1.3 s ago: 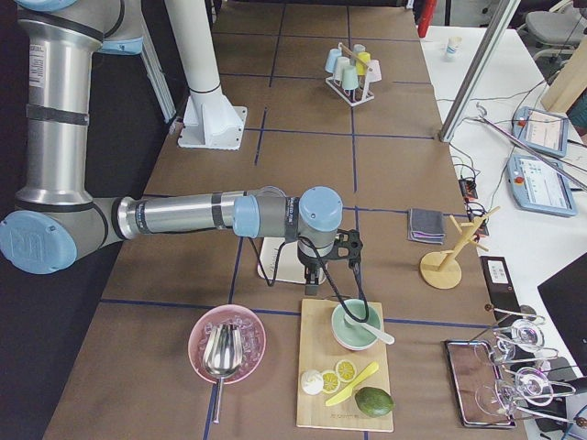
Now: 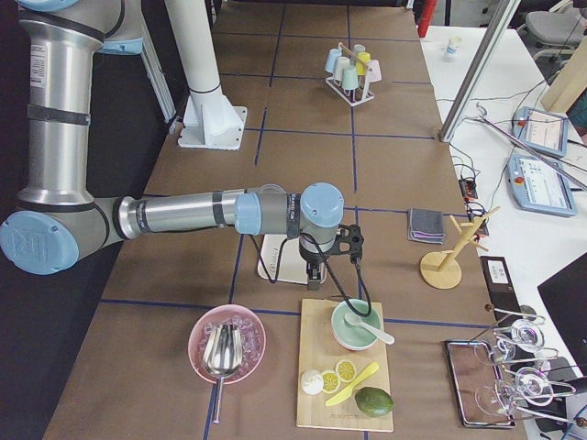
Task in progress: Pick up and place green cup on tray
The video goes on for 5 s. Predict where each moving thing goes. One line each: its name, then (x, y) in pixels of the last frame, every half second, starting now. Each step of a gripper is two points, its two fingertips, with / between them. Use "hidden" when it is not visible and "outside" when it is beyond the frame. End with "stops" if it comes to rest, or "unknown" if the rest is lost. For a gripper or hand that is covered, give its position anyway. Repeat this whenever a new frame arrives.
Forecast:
cream rectangular tray: (295, 243) (295, 243) (295, 243) (295, 243) (296, 243) (297, 242) (296, 243) (293, 244) (299, 220) (308, 181) (313, 154)
robot's left gripper: outside/(315, 1) outside/(315, 2) outside/(318, 2) (323, 1)/(320, 7) (325, 1)/(321, 7) stops
robot's right gripper: (312, 252)/(312, 283) (310, 240)/(314, 269) (306, 243)/(307, 270) (307, 251)/(305, 277) (299, 262)/(297, 288) (290, 268)/(289, 292) (288, 276)/(288, 290) (288, 283)/(288, 286) (294, 262)/(294, 264) (307, 214)/(307, 215) (311, 177)/(311, 178)

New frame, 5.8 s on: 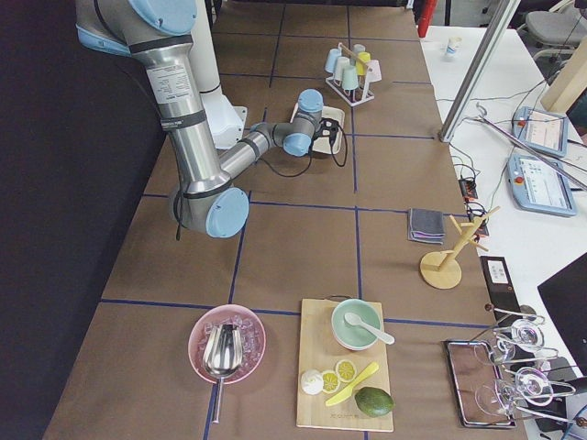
robot's left gripper: (329, 1)/(325, 7) (329, 1)/(325, 7) (329, 1)/(325, 7) (330, 1)/(325, 7) outside/(334, 6) (352, 3)/(343, 10) (362, 14)/(349, 24) (358, 34)/(342, 47) (349, 55)/(331, 65) (354, 72)/(338, 76) (353, 75)/(338, 74)
robot's right gripper: (307, 148)/(307, 149) (303, 146)/(303, 147) (305, 148)/(304, 150) (305, 151)/(305, 154) (309, 140)/(306, 155) (320, 135)/(314, 155) (338, 143)/(333, 164) (345, 165)/(345, 187) (345, 185)/(347, 209) (341, 198)/(341, 223) (338, 203)/(337, 229)

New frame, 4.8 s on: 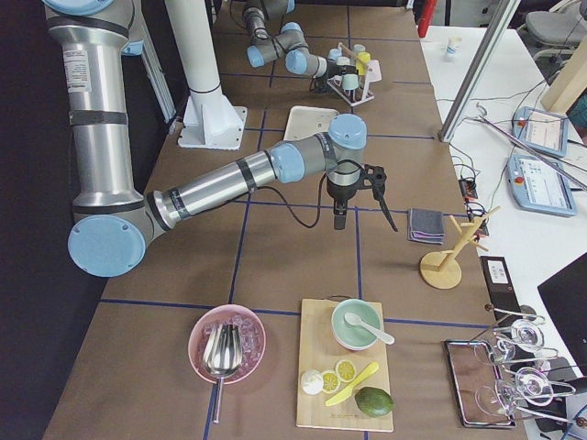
green cup: (349, 78) (349, 78) (349, 78) (349, 78) (349, 78) (349, 78) (350, 77) (350, 77) (350, 76) (350, 68) (349, 60)
robot's left gripper: (355, 74)/(340, 75) (350, 78)/(335, 74) (347, 86)/(334, 80) (349, 88)/(336, 81) (354, 86)/(341, 80) (356, 87)/(343, 81) (357, 86)/(344, 81) (357, 83)/(344, 79) (357, 82)/(345, 79) (357, 78)/(347, 76) (355, 64)/(345, 63)
robot's right gripper: (339, 202)/(338, 228) (337, 205)/(336, 231) (336, 207)/(334, 234) (335, 205)/(333, 232) (336, 210)/(334, 237) (339, 213)/(337, 241) (339, 212)/(338, 240) stops

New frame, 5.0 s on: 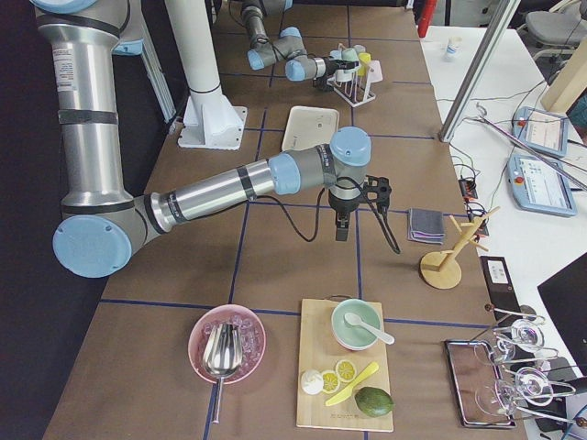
green cup: (349, 60) (348, 59) (346, 58) (342, 65) (335, 81) (328, 97) (324, 106) (320, 112) (318, 116) (317, 119) (316, 121)
robot's left gripper: (355, 65)/(346, 64) (352, 49)/(343, 50) (350, 49)/(340, 60) (349, 63)/(342, 78) (337, 84)/(330, 95) (331, 100)/(324, 109) (327, 109)/(320, 118) (323, 114)/(315, 123) (321, 117)/(314, 126) stops

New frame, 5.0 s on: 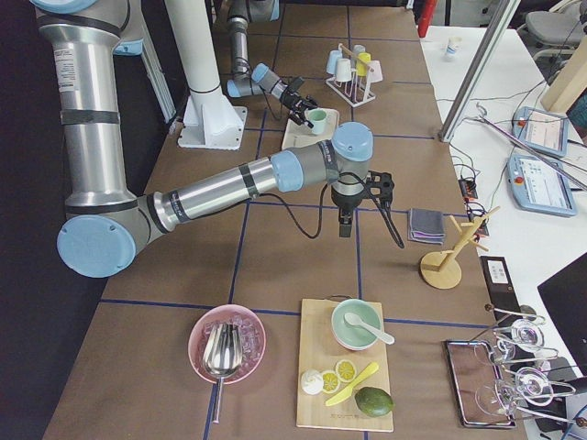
robot's left gripper: (320, 118)/(311, 128) (319, 118)/(310, 129) (318, 120)/(309, 130) (318, 118)/(307, 130) (319, 107)/(307, 119) (321, 83)/(309, 96) (336, 66)/(325, 81) (355, 50)/(348, 67) (365, 45)/(360, 61) (364, 39)/(360, 54) (349, 26)/(347, 38)

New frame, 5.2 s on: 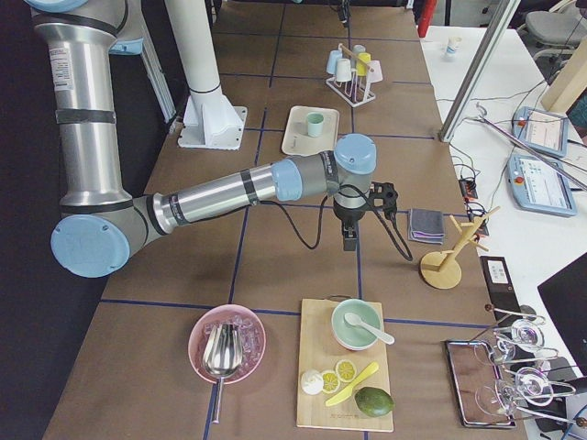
robot's left gripper: (344, 16)/(342, 25) outside/(332, 4) outside/(321, 1) outside/(316, 2) outside outside outside outside stops
robot's right gripper: (346, 223)/(348, 252) (338, 248)/(341, 279) (330, 261)/(332, 293) (321, 279)/(322, 312) (321, 284)/(321, 317) (321, 282)/(322, 316) (321, 277)/(323, 310) (322, 272)/(324, 304) (320, 271)/(323, 303) (319, 271)/(322, 302) (320, 267)/(324, 298)

